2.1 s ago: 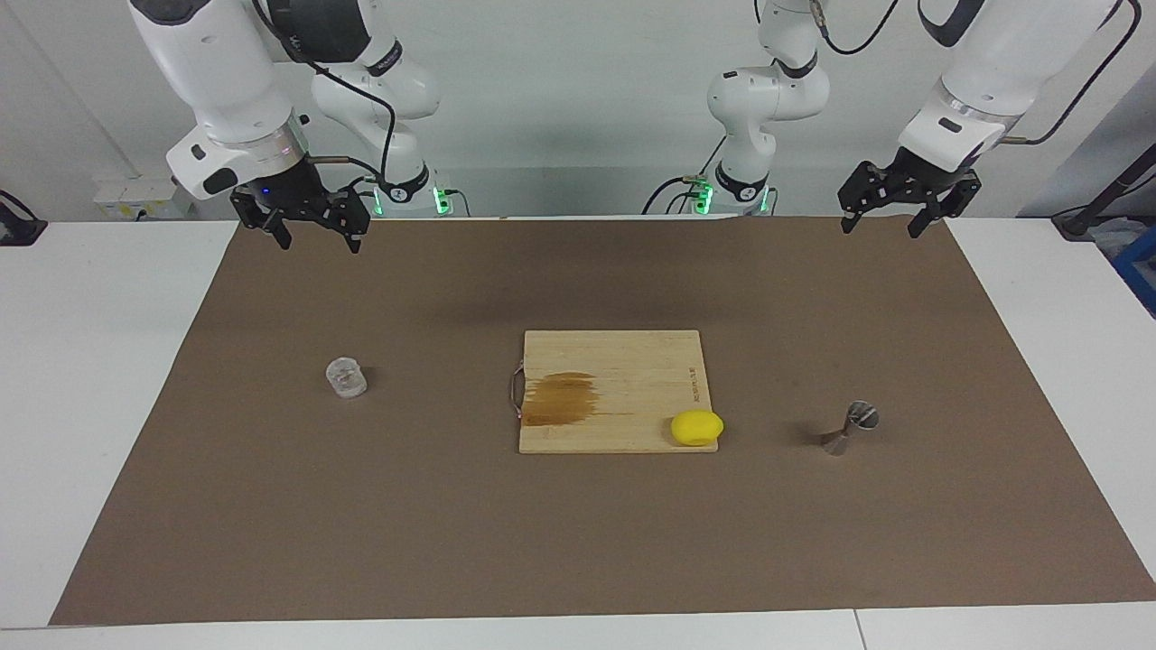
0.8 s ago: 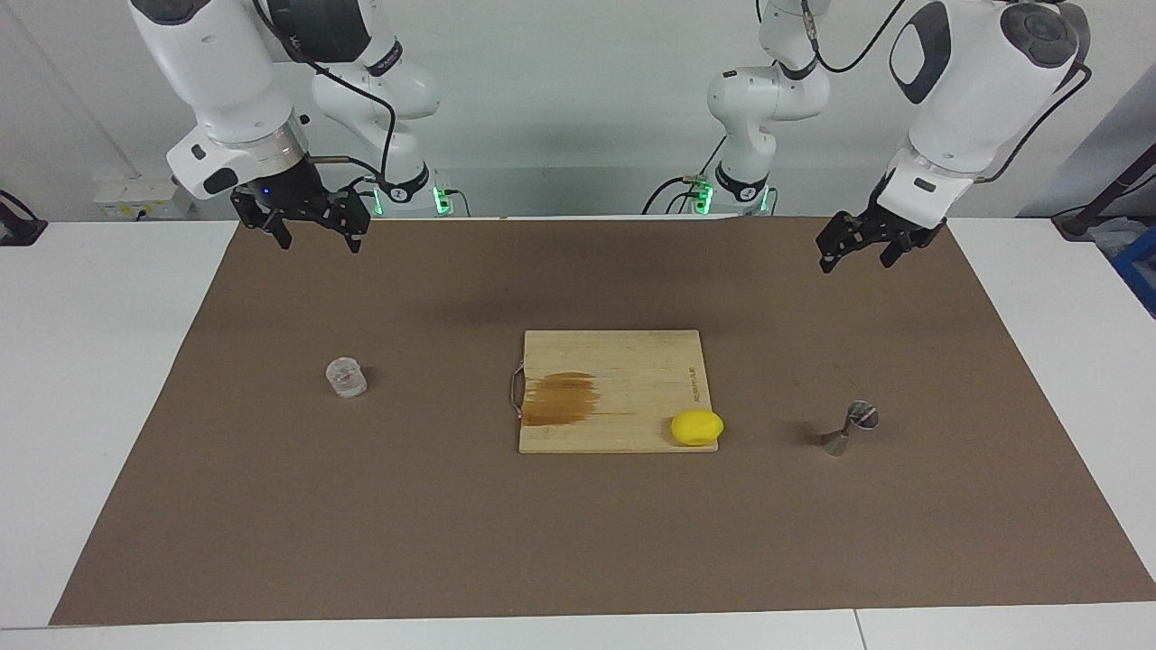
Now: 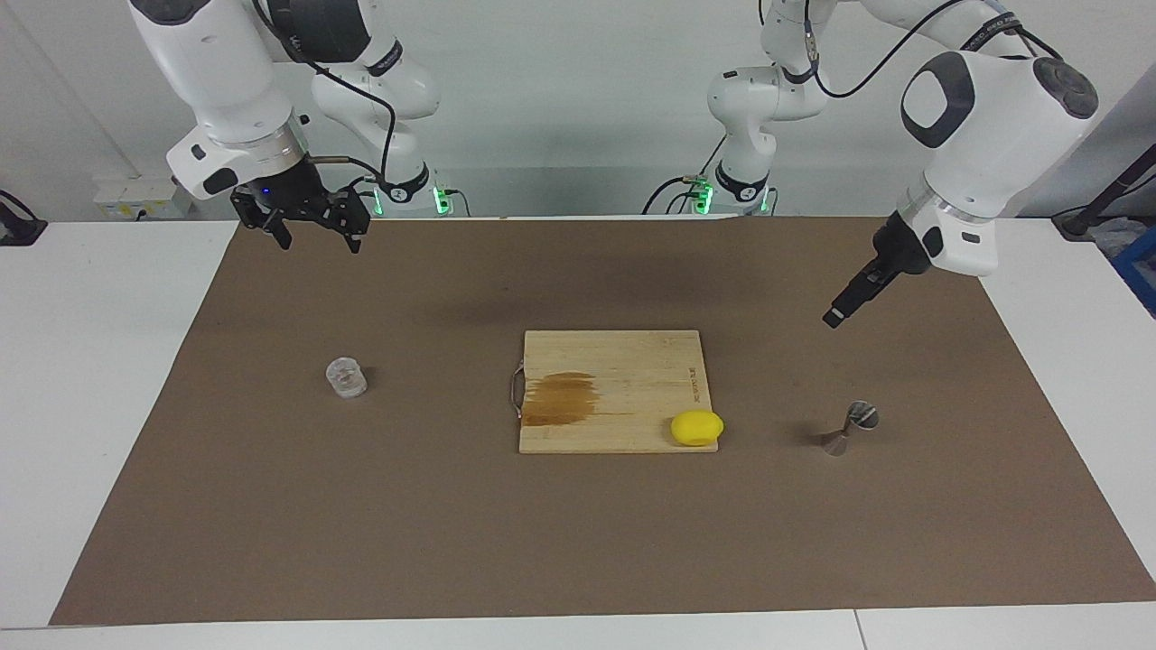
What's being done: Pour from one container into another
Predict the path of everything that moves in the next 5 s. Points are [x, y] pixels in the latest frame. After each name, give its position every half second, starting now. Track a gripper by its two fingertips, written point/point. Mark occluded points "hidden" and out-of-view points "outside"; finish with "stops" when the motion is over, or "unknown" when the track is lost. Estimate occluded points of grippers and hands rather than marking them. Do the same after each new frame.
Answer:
metal jigger: [853, 428] [853, 428] [853, 428] [853, 428] [853, 428] [853, 428] [853, 428] [853, 428] [853, 428] [852, 428] [825, 421]
robot's left gripper: [853, 329]/[862, 296] [909, 355]/[876, 313] [922, 365]/[874, 323] [916, 386]/[870, 346] [907, 410]/[861, 371] [897, 417]/[851, 378] [898, 429]/[851, 390] [896, 437]/[850, 400] [892, 439]/[849, 404] [881, 436]/[853, 414] [866, 435]/[841, 412]
robot's right gripper: [290, 244]/[354, 247] [290, 244]/[354, 247] [290, 244]/[354, 247] [290, 244]/[354, 247] [290, 244]/[354, 247] [290, 244]/[354, 248] [287, 245]/[351, 247] [278, 250]/[339, 257] [276, 270]/[323, 297] [292, 307]/[312, 348] [305, 346]/[303, 390]

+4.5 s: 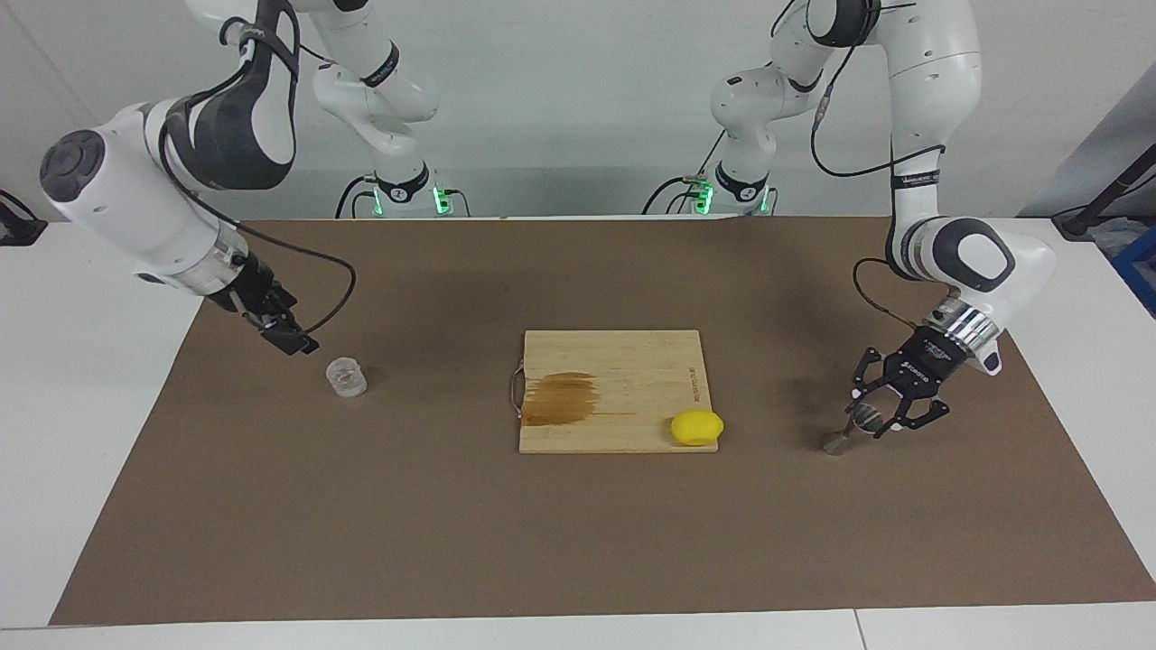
metal jigger: [853, 428] [825, 422] [798, 415] [725, 397] [616, 373] [573, 374] [560, 377] stops
small clear glass: [345, 377] [345, 377] [345, 377] [345, 377] [345, 377] [345, 377] [345, 377] [350, 374] [364, 370] [406, 365] [464, 358]
robot's left gripper: [881, 436]/[853, 414] [867, 435]/[842, 412] [810, 419]/[788, 393] [687, 383]/[672, 355] [596, 376]/[584, 352] [564, 384]/[553, 360] [562, 386]/[552, 363] [567, 390]/[548, 347] [555, 361]/[542, 316] [620, 351]/[623, 308] [742, 372]/[746, 332]
robot's right gripper: [292, 306]/[312, 346] [304, 345]/[303, 389] [318, 360]/[311, 403] [329, 368]/[322, 411] [344, 364]/[338, 405] [350, 362]/[344, 403] [356, 366]/[352, 399] [355, 372]/[351, 395] [376, 365]/[371, 389] [418, 362]/[416, 387] [466, 357]/[465, 383]

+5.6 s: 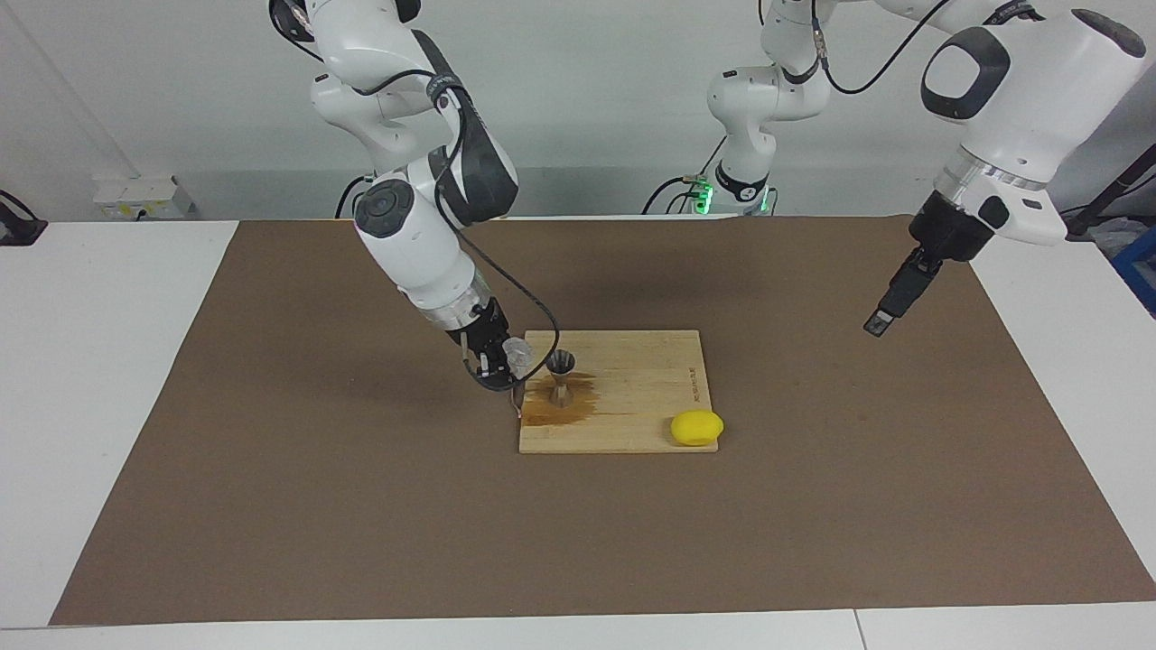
robot's left gripper: [875, 331]/[890, 305] [873, 284]/[927, 274] [857, 231]/[918, 231] stops
robot's right gripper: [511, 358]/[512, 384] [520, 365]/[524, 389] [518, 367]/[524, 390] [528, 361]/[537, 383] [526, 361]/[538, 382] [520, 363]/[532, 384] [523, 362]/[536, 383] [521, 364]/[534, 384] [522, 363]/[535, 384] [528, 361]/[538, 382] [523, 363]/[528, 386]

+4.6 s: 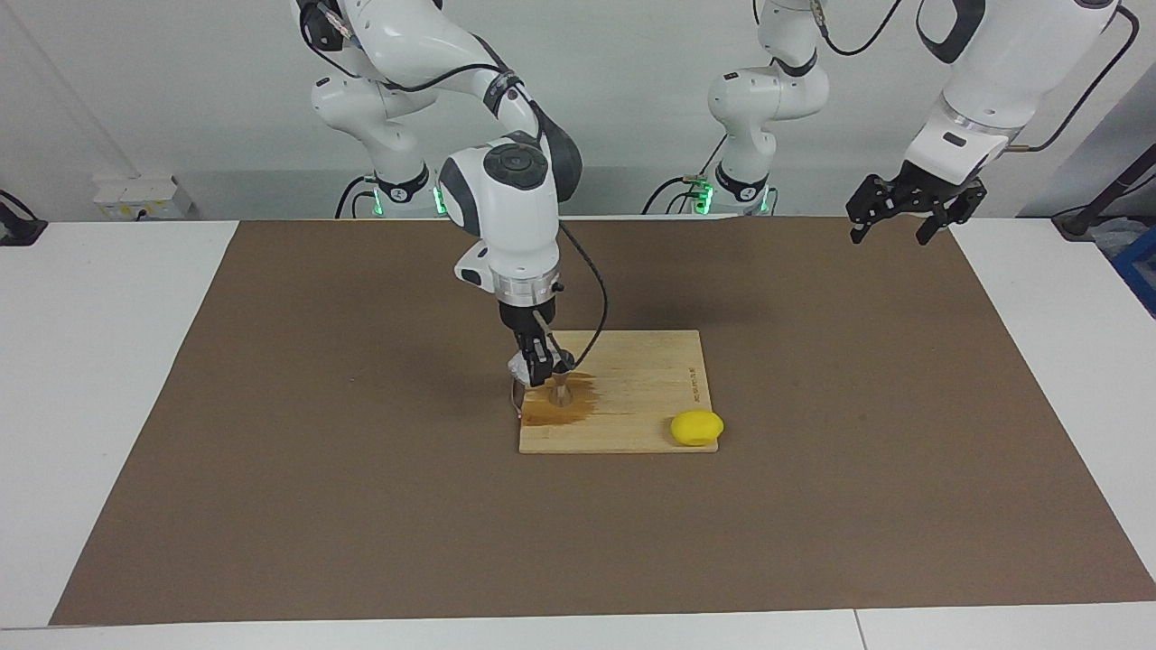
small clear glass: [529, 367] [524, 368] [468, 380] [413, 380] [382, 378] [339, 373] [321, 370] stops
robot's right gripper: [528, 361]/[536, 383] [517, 365]/[521, 390] [470, 380]/[468, 407] [419, 376]/[416, 401] [380, 373]/[378, 396] [351, 369]/[349, 391] [334, 367]/[329, 390] [314, 343]/[309, 381] [333, 309]/[359, 337] [344, 304]/[392, 319] [299, 265]/[356, 276]

